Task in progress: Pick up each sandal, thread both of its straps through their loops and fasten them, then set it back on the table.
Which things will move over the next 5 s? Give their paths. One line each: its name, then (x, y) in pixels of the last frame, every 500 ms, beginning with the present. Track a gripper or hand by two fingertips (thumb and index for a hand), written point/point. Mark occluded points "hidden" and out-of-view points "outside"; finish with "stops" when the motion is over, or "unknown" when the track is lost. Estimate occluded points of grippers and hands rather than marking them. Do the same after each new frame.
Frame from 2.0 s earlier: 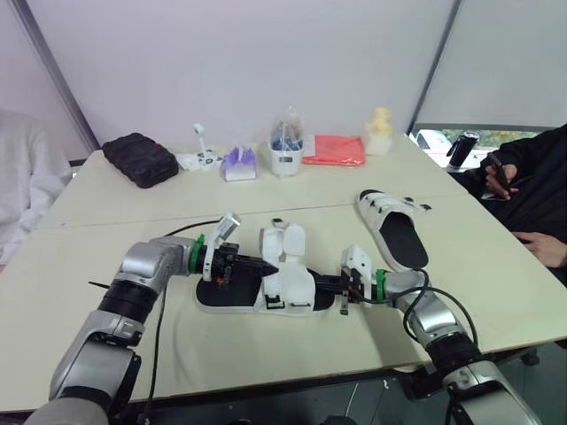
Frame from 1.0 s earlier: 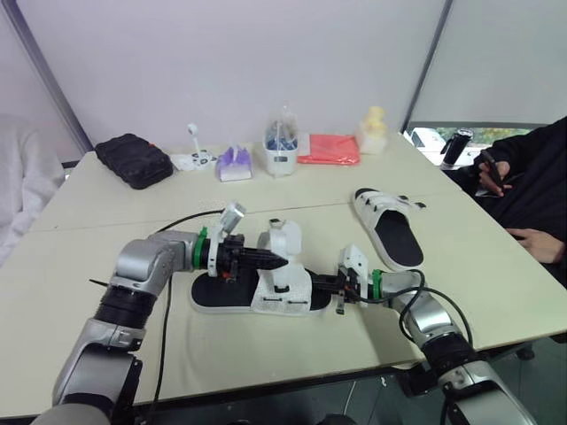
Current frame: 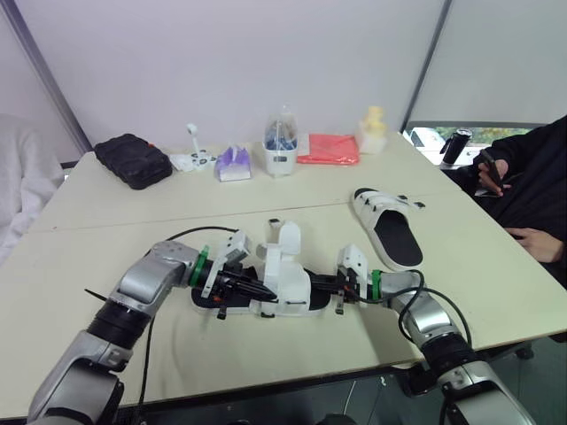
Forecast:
left gripper: (277, 296)/(276, 299) (247, 317)/(251, 338) (262, 312)/(268, 332) (270, 324)/(268, 335) (274, 309)/(271, 315) (277, 277)/(275, 281) (273, 245)/(276, 250) (253, 227)/(265, 236) (265, 233)/(264, 237) (269, 230)/(268, 223) (268, 252)/(268, 247)

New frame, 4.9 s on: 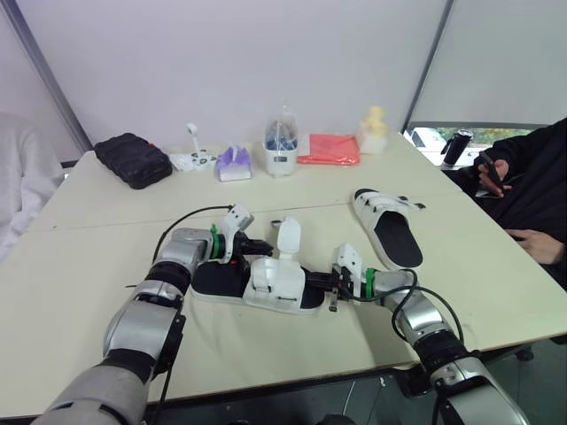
left gripper: (273, 252)/(273, 247) (248, 251)/(246, 246) (246, 238)/(246, 234) (253, 235)/(255, 232) (268, 243)/(270, 239) (271, 243)/(273, 239) (268, 220)/(276, 222) (264, 197)/(280, 205) (281, 203)/(291, 207) (299, 209)/(303, 209) (296, 212)/(299, 210)

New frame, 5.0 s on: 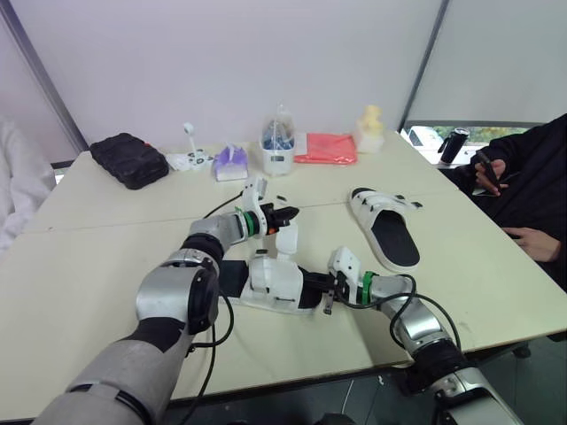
left gripper: (296, 212)/(299, 210) (291, 214)/(292, 210) (292, 213)/(293, 209) (295, 230)/(299, 218) (296, 259)/(303, 234) (274, 231)/(287, 237) (267, 244)/(283, 270) (288, 272)/(304, 301) (311, 278)/(318, 292) (301, 243)/(302, 245) (292, 253)/(292, 256)

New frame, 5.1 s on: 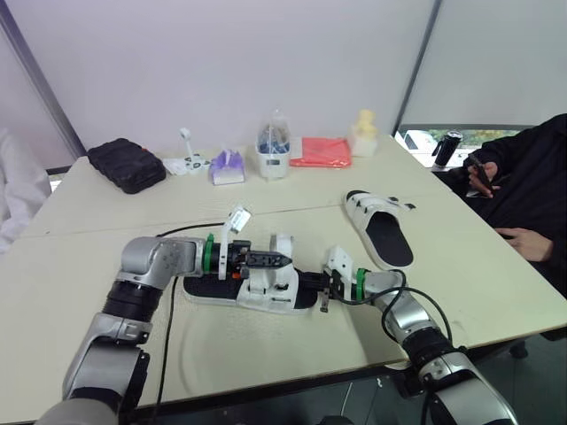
left gripper: (291, 259)/(291, 262) (290, 273)/(290, 275) (294, 274)/(294, 276) (292, 279)/(292, 282) (293, 281)/(296, 285) (291, 267)/(309, 283) (293, 263)/(308, 276) (297, 262)/(303, 268) (299, 268)/(300, 270) (301, 277)/(302, 280) (303, 278)/(304, 280)

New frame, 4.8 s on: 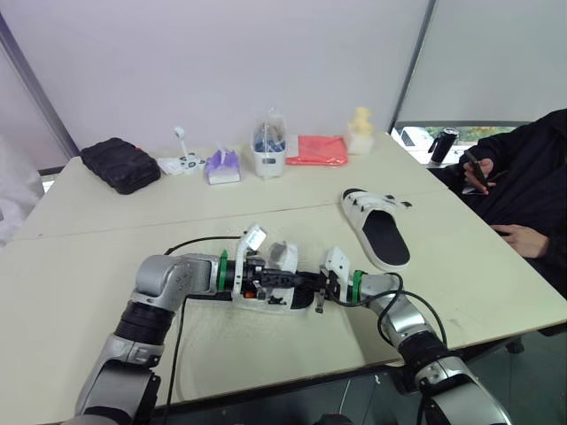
left gripper: (303, 278)/(304, 281) (304, 277)/(305, 279) (303, 279)/(304, 281) (299, 280)/(299, 283) (296, 277)/(296, 279) (297, 275)/(298, 278) (303, 279)/(304, 282) (288, 268)/(299, 287) (282, 256)/(294, 276) (292, 273)/(294, 279) (294, 274)/(294, 277)

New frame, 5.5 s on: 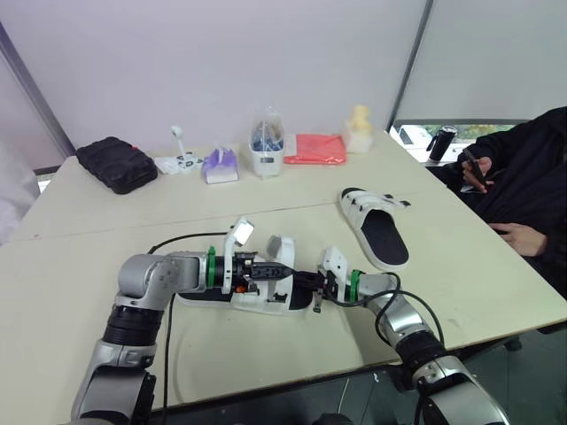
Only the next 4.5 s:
black smartphone: (476, 170) (476, 170) (476, 170) (476, 170) (476, 170) (476, 170) (476, 170) (499, 158) (547, 180) (564, 202)
left gripper: (293, 270)/(293, 273) (287, 269)/(287, 272) (288, 271)/(288, 273) (290, 274)/(290, 277) (288, 282)/(289, 285) (286, 281)/(287, 284) (283, 280)/(283, 282) (291, 274)/(291, 277) (289, 282)/(290, 284) (294, 287)/(296, 290)
right gripper: (280, 275)/(280, 281) (280, 275)/(280, 281) (280, 275)/(280, 281) (280, 276)/(280, 281) (280, 276)/(280, 282) (280, 276)/(280, 282) (280, 276)/(280, 282) (283, 276)/(283, 282) (283, 276)/(283, 282) (291, 278)/(291, 283)
hand on the left: (483, 172)/(493, 182) (483, 173)/(493, 183) (483, 173)/(493, 183) (483, 173)/(493, 183) (483, 173)/(493, 183) (483, 173)/(493, 184) (483, 174)/(493, 184) (508, 152)/(514, 179) (532, 168)/(540, 185) (564, 186)/(565, 211)
hand on the right: (488, 224)/(496, 236) (488, 225)/(496, 236) (488, 225)/(496, 236) (488, 225)/(496, 236) (488, 225)/(496, 236) (488, 225)/(496, 236) (488, 226)/(496, 236) (534, 199)/(518, 200) (540, 194)/(519, 197) (561, 216)/(551, 223)

